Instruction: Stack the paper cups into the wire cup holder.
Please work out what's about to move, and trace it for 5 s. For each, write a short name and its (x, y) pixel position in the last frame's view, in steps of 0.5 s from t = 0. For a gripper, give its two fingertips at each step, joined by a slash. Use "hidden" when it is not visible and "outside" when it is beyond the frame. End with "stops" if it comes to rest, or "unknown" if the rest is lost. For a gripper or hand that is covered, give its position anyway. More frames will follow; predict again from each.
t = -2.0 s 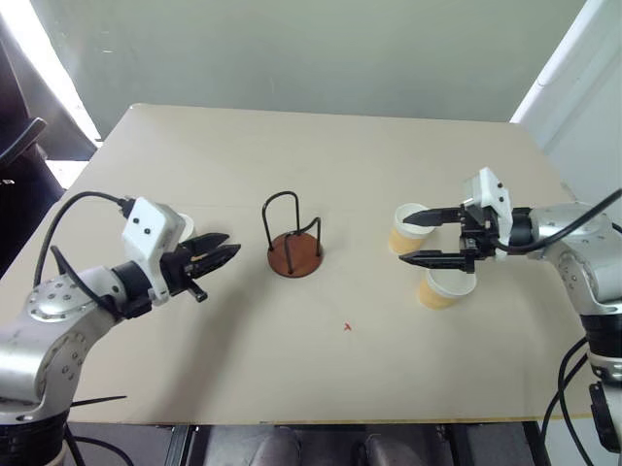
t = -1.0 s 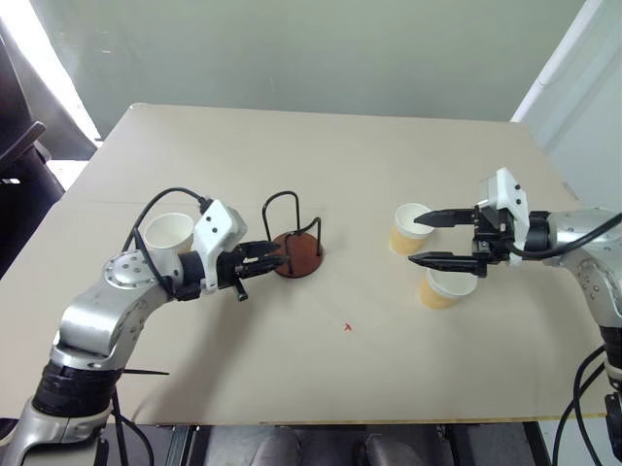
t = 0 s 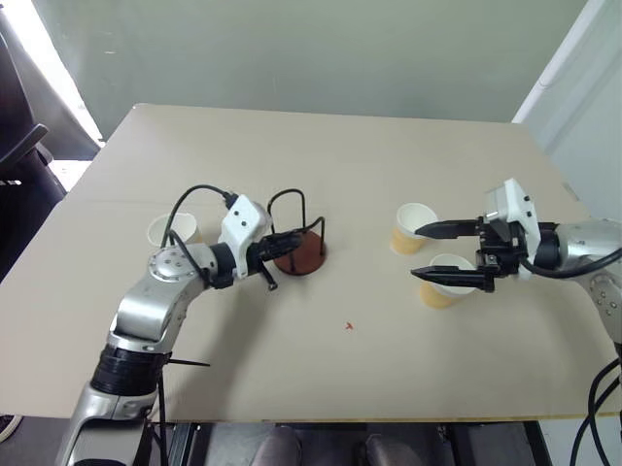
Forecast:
wire cup holder with wooden base: (297, 237) (319, 259) (358, 306) (350, 317) stops
yellow paper cup: (446, 283) (446, 282) (446, 279) (446, 279) (446, 279) (446, 279) (445, 279) (428, 241) (390, 215) (364, 271) (362, 294)
left gripper: (301, 235)/(302, 241) (319, 258)/(320, 264) (360, 304)/(361, 310) (349, 318)/(354, 329) (332, 305)/(354, 353) (267, 256)/(292, 298) (232, 212)/(264, 252) (241, 211)/(273, 253) (246, 216)/(276, 258) (249, 223)/(278, 264) (248, 224)/(277, 264)
right gripper: (414, 232)/(410, 271) (416, 233)/(413, 273) (414, 235)/(412, 278) (413, 237)/(412, 279) (413, 238)/(412, 280) (435, 260)/(438, 299) (440, 278)/(441, 306) (438, 242)/(425, 258) (413, 214)/(395, 236) (382, 265)/(372, 289) (366, 284)/(375, 309)

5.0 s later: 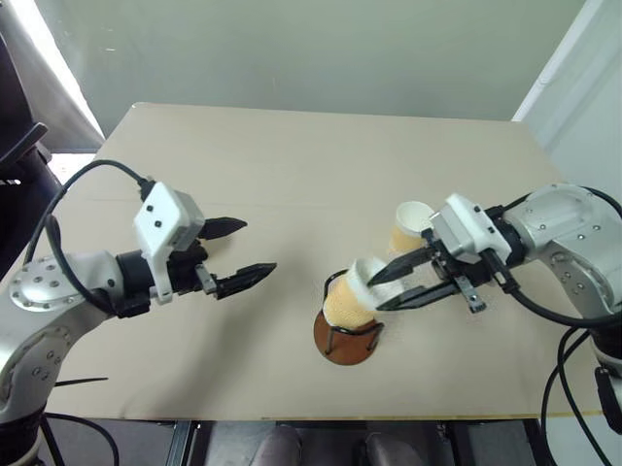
wire cup holder with wooden base: (347, 318) (347, 318) (347, 318) (347, 318) (347, 318) (343, 317) (340, 312) stops
yellow paper cup: (362, 294) (349, 308) (349, 308) (349, 308) (349, 308) (345, 306) (342, 302) stops
yellow paper cup: (412, 227) (412, 227) (412, 227) (406, 221) (367, 193) (350, 267) (357, 274) (351, 286) (341, 293) stops
left gripper: (248, 224)/(277, 264) (252, 221)/(281, 263) (249, 222)/(279, 262) (244, 217)/(275, 257) (251, 222)/(280, 263) (264, 230)/(290, 274) (265, 266)/(275, 326) (266, 263)/(277, 322) (203, 210)/(231, 255) (137, 223)/(172, 259) (168, 241)/(188, 258)
right gripper: (366, 284)/(375, 309) (396, 179)/(391, 226) (403, 219)/(404, 259) (404, 226)/(401, 233) (397, 183)/(387, 198) (370, 262)/(368, 278) (371, 275)/(370, 286) (360, 283)/(370, 300) (388, 177)/(399, 229) (417, 158)/(427, 201) (421, 158)/(427, 204)

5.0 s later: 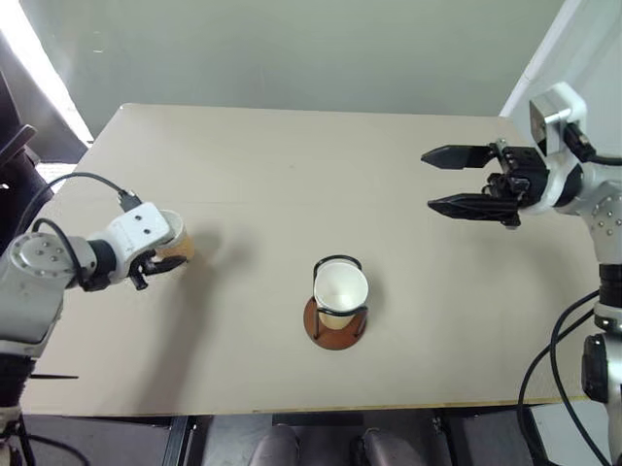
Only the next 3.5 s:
yellow paper cup: (165, 238) (201, 221) (307, 210) (326, 249) (336, 261) (339, 275) (342, 280) (345, 284)
left gripper: (168, 241)/(188, 258) (213, 223)/(219, 229) (291, 206)/(305, 222) (321, 248)/(330, 264) (333, 252)/(335, 274) (347, 249)/(342, 283) (357, 239)/(351, 287) (367, 229)/(361, 290)
right gripper: (421, 158)/(427, 204) (426, 162)/(431, 207) (424, 165)/(433, 217) (431, 167)/(435, 218) (435, 165)/(440, 217) (433, 166)/(438, 218) (430, 167)/(435, 219) (428, 168)/(432, 220)

